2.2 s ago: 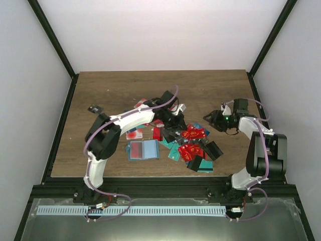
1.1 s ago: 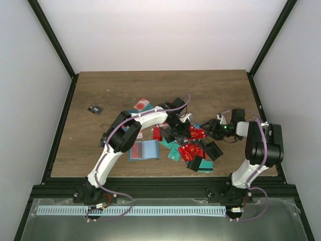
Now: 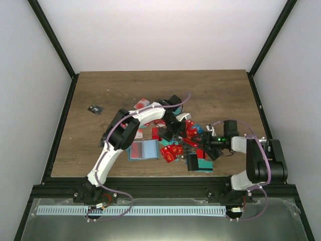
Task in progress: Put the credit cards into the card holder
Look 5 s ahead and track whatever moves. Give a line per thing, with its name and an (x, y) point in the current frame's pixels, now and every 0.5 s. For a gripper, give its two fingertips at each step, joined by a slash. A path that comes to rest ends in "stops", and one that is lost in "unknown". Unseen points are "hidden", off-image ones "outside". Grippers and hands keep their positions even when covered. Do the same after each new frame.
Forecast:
red VIP card: (191, 142) (191, 140) (190, 129) (187, 113) (184, 98) (181, 95) (180, 94) (161, 104) (140, 128) (136, 144) (136, 147)
robot's left gripper: (184, 137)/(184, 137) (183, 137)/(184, 137) (172, 123)/(174, 123) (172, 111)/(178, 107) (175, 104)/(179, 99) (177, 98)/(178, 96) (179, 96)/(179, 96) (156, 104)/(157, 104) (138, 131)/(139, 131) (135, 145)/(135, 145) (134, 148)/(135, 147)
robot's right gripper: (191, 140)/(194, 144) (194, 143)/(194, 143) (196, 129)/(197, 129) (192, 110)/(192, 110) (183, 102)/(183, 103) (181, 99)/(181, 100) (181, 99)/(181, 99) (173, 107)/(175, 112) (172, 131)/(178, 134) (171, 142)/(177, 145) (169, 145)/(175, 148)

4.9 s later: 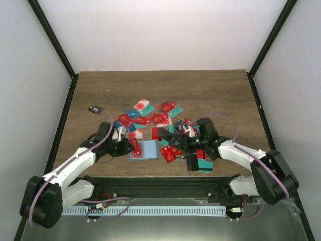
red VIP card: (135, 147) (137, 149) (139, 148) (140, 149) (141, 148) (141, 148) (140, 150) (142, 151) (143, 152) (144, 152) (146, 150)
robot's left gripper: (134, 148)/(134, 148) (136, 150)/(136, 150) (137, 149)/(138, 149) (138, 151)/(138, 151) (139, 150)/(139, 150) (140, 150)/(140, 150) (139, 152)/(139, 152) (142, 152)/(142, 151) (142, 153)/(142, 152) (143, 153)/(143, 153) (144, 151)/(145, 151)
robot's right gripper: (169, 144)/(175, 147) (167, 143)/(173, 146) (165, 140)/(171, 143) (163, 140)/(169, 144) (162, 141)/(168, 145) (161, 140)/(166, 144) (160, 142)/(165, 146) (158, 141)/(162, 145) stops

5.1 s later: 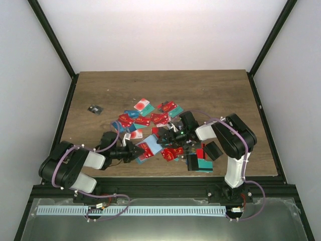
red VIP card: (146, 150) (146, 149) (148, 149) (146, 148) (147, 147) (148, 147) (149, 146) (151, 146) (153, 145) stops
robot's left gripper: (145, 151)/(145, 151) (145, 150)/(145, 149) (146, 149)/(146, 149) (145, 148)/(145, 147) (144, 147)/(144, 147) (145, 148)/(145, 148) (147, 147)/(147, 147) (149, 146)/(149, 146) (149, 147)/(150, 147) (153, 145)/(153, 145) (151, 147)/(153, 145)
robot's right gripper: (157, 143)/(161, 146) (157, 143)/(161, 147) (157, 143)/(161, 146) (158, 145)/(160, 147) (159, 146)/(159, 146) (159, 146)/(159, 146) (159, 146)/(160, 147) (160, 139)/(162, 139) stops

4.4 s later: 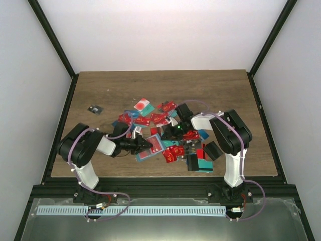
robot's left gripper: (152, 146)/(152, 145) (151, 147)/(153, 145) (147, 149)/(150, 146) (145, 148)/(145, 148) (147, 148)/(147, 148) (150, 147)/(151, 147) stops

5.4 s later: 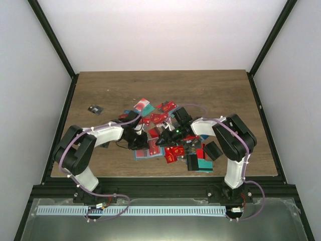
red VIP card: (154, 147) (149, 147) (144, 148) (141, 148) stops
red VIP card: (191, 135) (190, 134) (190, 134) (190, 134) (190, 134) (190, 134) (190, 134) (188, 135) (180, 143) (177, 148) (177, 149)
robot's left gripper: (148, 148)/(149, 148) (140, 145)/(143, 144) (131, 146)/(136, 144) (133, 137)/(139, 136) (151, 132)/(155, 131) (170, 128)/(173, 127) (178, 130)/(180, 130) (184, 131)/(186, 131) (188, 134)/(190, 134) (185, 128)/(187, 128) (180, 123)/(182, 122)
robot's right gripper: (156, 145)/(159, 146) (148, 146)/(152, 147) (137, 148)/(143, 149) (140, 118)/(147, 118) (188, 123)/(196, 128) (195, 124)/(202, 130) (194, 126)/(200, 132) (192, 128)/(197, 133) (188, 133)/(191, 138) (189, 129)/(194, 134) (191, 119)/(196, 124)

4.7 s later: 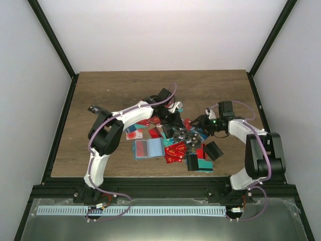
red card: (189, 125) (189, 125) (188, 124) (188, 124) (184, 122) (182, 121) (181, 121) (180, 120) (180, 122) (181, 125) (182, 125)
black patterned card: (179, 127) (179, 127) (179, 127) (180, 127) (182, 128) (184, 128) (184, 128) (184, 128) (182, 131) (179, 137) (179, 137)
robot's left gripper: (180, 126)/(182, 126) (181, 121)/(183, 120) (178, 124)/(179, 124) (175, 127)/(176, 127) (177, 128)/(177, 128) (179, 129)/(179, 129) (178, 130)/(179, 130) (176, 127)/(176, 127) (174, 128)/(175, 128) (177, 132)/(177, 132) (176, 134)/(176, 134)
robot's right gripper: (190, 124)/(195, 129) (192, 119)/(198, 124) (191, 118)/(196, 124) (189, 118)/(193, 123) (187, 120)/(189, 123) (186, 119)/(187, 120) (185, 118)/(187, 121) (183, 120)/(187, 122) (183, 123)/(185, 126) (180, 133)/(181, 135) (183, 135)/(183, 136)

